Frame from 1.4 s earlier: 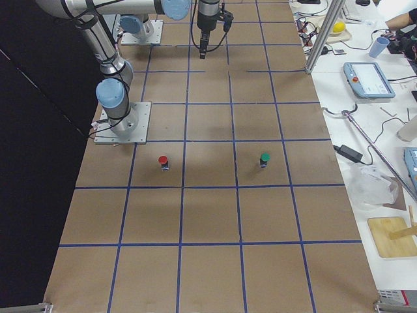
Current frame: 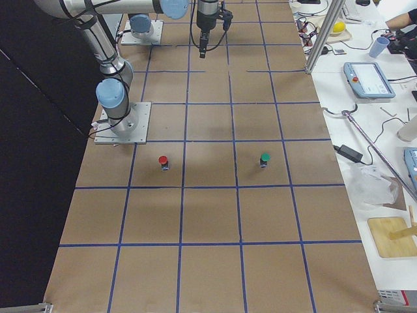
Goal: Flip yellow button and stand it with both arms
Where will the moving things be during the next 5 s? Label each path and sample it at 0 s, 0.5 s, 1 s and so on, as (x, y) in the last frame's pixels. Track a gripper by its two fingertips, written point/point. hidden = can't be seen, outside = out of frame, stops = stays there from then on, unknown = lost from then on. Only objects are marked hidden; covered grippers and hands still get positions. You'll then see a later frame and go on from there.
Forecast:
robot's left gripper: outside outside/(216, 0) (214, 1)/(214, 8) (213, 5)/(212, 12) (212, 8)/(211, 13) (212, 9)/(212, 12) (215, 10)/(214, 12) (219, 19)/(219, 17) (223, 21)/(222, 17) (221, 16)/(220, 10) (219, 17)/(217, 11)
robot's right gripper: (205, 45)/(202, 58) (205, 45)/(202, 58) (205, 45)/(202, 57) (203, 45)/(201, 57) (199, 45)/(195, 57) (197, 43)/(187, 54) (199, 38)/(186, 48) (211, 38)/(197, 49) (222, 28)/(205, 38) (230, 26)/(213, 35) (233, 24)/(216, 33)

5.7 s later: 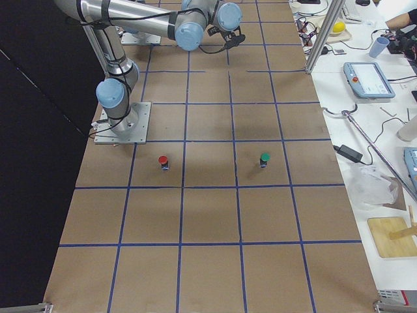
robot's left gripper: (219, 16)/(216, 10) (219, 16)/(216, 9) (219, 16)/(216, 9) (219, 16)/(216, 9) (219, 15)/(216, 8) (219, 15)/(216, 8) (219, 15)/(216, 8) (221, 16)/(216, 1) (231, 15)/(226, 4) (233, 15)/(229, 12) (235, 2)/(232, 6)
robot's right gripper: (232, 22)/(215, 31) (231, 19)/(215, 28) (228, 19)/(214, 26) (226, 21)/(210, 29) (225, 20)/(210, 28) (224, 20)/(213, 25) (222, 21)/(214, 25) (222, 21)/(214, 25) (226, 30)/(218, 34) (225, 62)/(219, 68) (227, 93)/(222, 99)

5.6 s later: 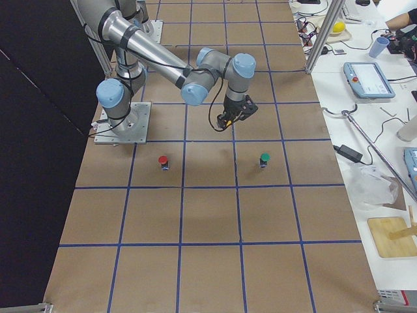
yellow push button: (227, 123) (224, 133) (222, 142) (219, 151) (217, 155) (215, 157) (216, 158) stops
robot's left gripper: outside/(228, 3) outside outside outside stops
robot's right gripper: (229, 126)/(223, 130) (228, 144)/(222, 147) (225, 151)/(218, 153) (222, 155)/(214, 156) (219, 158)/(211, 159) (219, 160)/(211, 160) (220, 161)/(212, 162) (220, 163)/(212, 163) (220, 162)/(211, 163) (220, 161)/(209, 162) (226, 154)/(208, 157)

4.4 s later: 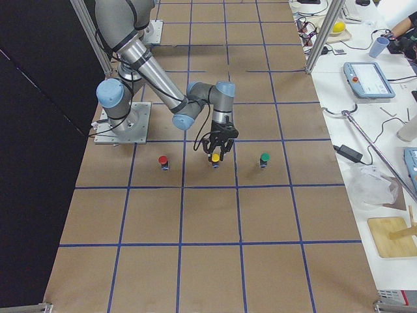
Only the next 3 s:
robot's right gripper: (220, 162)/(209, 162) (225, 155)/(209, 157) (227, 145)/(210, 148) (226, 113)/(212, 119) (218, 76)/(208, 85) (212, 48)/(206, 60) (210, 42)/(205, 54)

